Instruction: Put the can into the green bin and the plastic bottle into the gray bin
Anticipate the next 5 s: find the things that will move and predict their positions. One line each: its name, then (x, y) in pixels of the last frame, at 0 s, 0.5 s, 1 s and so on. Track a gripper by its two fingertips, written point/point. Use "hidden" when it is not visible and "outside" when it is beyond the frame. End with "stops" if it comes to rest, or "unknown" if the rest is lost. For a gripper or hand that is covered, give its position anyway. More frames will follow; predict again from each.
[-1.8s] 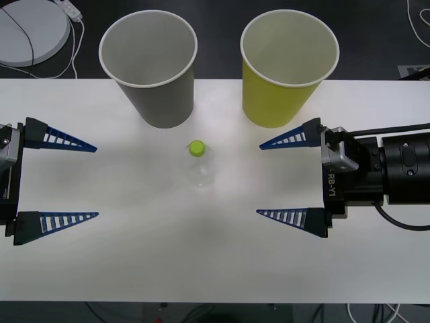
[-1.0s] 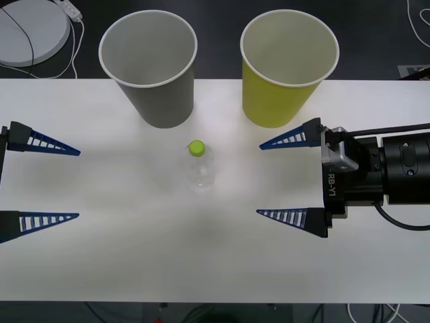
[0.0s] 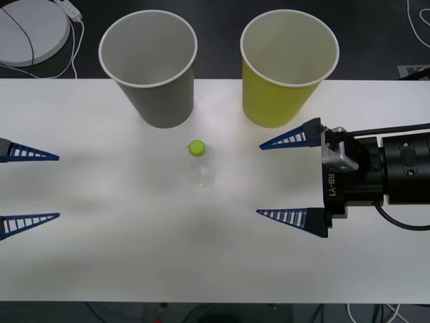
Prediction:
robot's left gripper: (58, 214)/(59, 161) (84, 210)/(81, 162) (123, 203)/(117, 158) (154, 199)/(146, 155) (176, 193)/(166, 150) (193, 189)/(182, 147) (204, 182)/(192, 142) (219, 179)/(205, 139) (221, 175)/(211, 144) (217, 162)/(216, 155) (214, 161)/(212, 154)

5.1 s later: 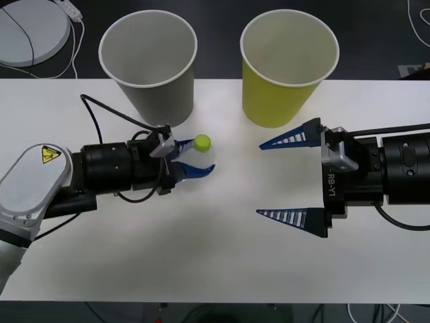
clear plastic bottle with green cap: (196, 162) (173, 163) (140, 157) (112, 147) (81, 139) (54, 118) (30, 95) (35, 67) (49, 40) (83, 25) (114, 12)
robot's left gripper: (212, 161)/(210, 155) (192, 157)/(190, 151) (158, 150)/(155, 144) (133, 140)/(129, 133) (104, 132)/(101, 125) (76, 113)/(73, 107) (60, 88)/(57, 83) (63, 61)/(59, 56) (79, 31)/(76, 26) (114, 14)/(110, 9) outside

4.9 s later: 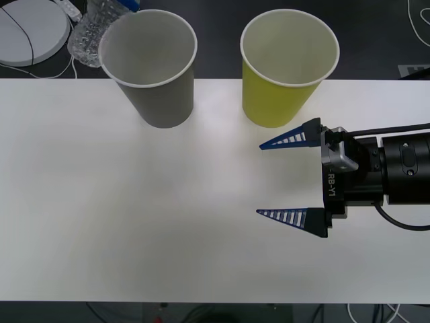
clear plastic bottle with green cap: (107, 13) (131, 7) (148, 6) (157, 29) (164, 59) (166, 71) stops
robot's left gripper: (137, 4)/outside outside outside (183, 4)/outside (189, 14)/outside (183, 14)/outside (171, 34)/outside (149, 68)/(128, 32) (125, 103)/(109, 62) (107, 148)/(100, 99) (91, 184)/(91, 130)

